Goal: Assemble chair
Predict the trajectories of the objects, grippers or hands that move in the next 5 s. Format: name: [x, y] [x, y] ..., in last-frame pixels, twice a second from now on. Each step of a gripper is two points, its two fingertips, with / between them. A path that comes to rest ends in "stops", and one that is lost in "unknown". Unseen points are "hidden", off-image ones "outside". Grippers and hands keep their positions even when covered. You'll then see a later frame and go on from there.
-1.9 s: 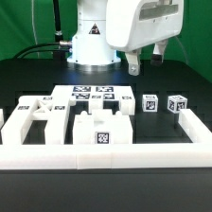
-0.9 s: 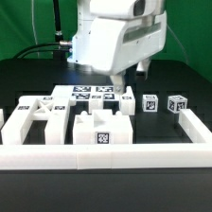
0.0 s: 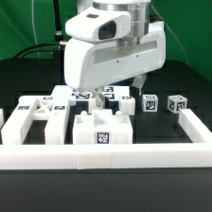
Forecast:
white chair seat: [103, 129] [103, 129] [103, 129] [103, 129] [102, 129] [113, 130] [133, 130] [155, 132] [159, 133] stops
gripper: [105, 106]/[131, 96] [103, 109]/[136, 102] [105, 118]/[140, 114] [106, 132]/[141, 128] [121, 130]/[128, 129] [123, 130]/[125, 129] [153, 130]/[155, 130] [177, 133]/[179, 132] [181, 134]/[182, 134] [171, 121]/[188, 119] [132, 97]/[166, 93]

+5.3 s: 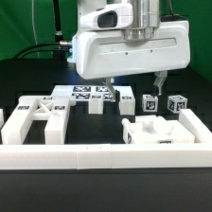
white chair leg: [127, 104] [127, 104] [127, 104] [127, 104] [127, 104] [127, 104] [127, 104] [127, 104] [131, 97] [135, 91] [140, 91]
gripper: [118, 101]/[151, 96] [107, 100]/[139, 96] [109, 100]/[140, 96] [109, 96]/[140, 95] [114, 93]/[145, 93] [119, 100]/[149, 98] [115, 104]/[145, 102] [114, 104]/[142, 103] [121, 104]/[134, 103] [128, 86]/[143, 85] [131, 89]/[146, 88]

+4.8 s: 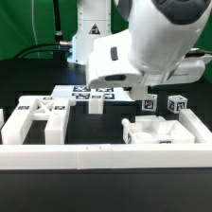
white chair leg: [138, 91] [143, 90] [147, 91] [155, 91] [181, 90] [183, 96] [185, 102] [188, 107] [184, 114] [183, 116] [183, 116]
gripper: [129, 87]/[143, 86] [135, 88]/[150, 86] [138, 87]/[154, 85] [142, 87]/[158, 86] [171, 81]/[188, 80] [174, 87]/[190, 86] [176, 92]/[192, 91] [178, 98]/[195, 97] [176, 105]/[192, 104] [168, 106]/[199, 103] [163, 92]/[201, 89]

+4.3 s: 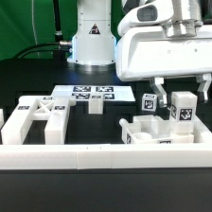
white chair seat: [157, 133] [157, 133] [157, 133] [157, 133] [157, 133] [157, 133] [161, 132] [166, 130] stops
white chair leg: [183, 116] [183, 116] [183, 116] [183, 116] [183, 116] [183, 116] [186, 114] [189, 113] stops
gripper: [176, 105]/[192, 104] [165, 102]/[202, 99] [164, 92]/[202, 89] [164, 96]/[201, 91] [166, 102]/[202, 97] [177, 101]/[193, 99] [178, 101]/[196, 100] [183, 98]/[200, 100] [178, 97]/[210, 102] [173, 98]/outside [174, 102]/outside

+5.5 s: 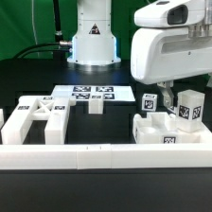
gripper: [175, 106]/[206, 99] [183, 104]/[198, 101] [181, 102]/[198, 101] [182, 100]/[199, 102] [186, 99]/[201, 103] [178, 97]/[210, 104] [175, 99]/outside [173, 102]/outside [178, 104]/[203, 102] [182, 103]/[199, 102] [178, 101]/[196, 102]

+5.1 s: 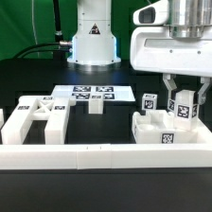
gripper: [179, 100]/[196, 102] [181, 99]/[193, 103] [179, 98]/[196, 104] [170, 98]/[206, 104] [169, 98]/[210, 100] [170, 102]/[210, 101] [174, 102]/[205, 101] [180, 102]/[198, 102] [180, 99]/[196, 102] [183, 98]/[195, 102] [174, 97]/[206, 104]

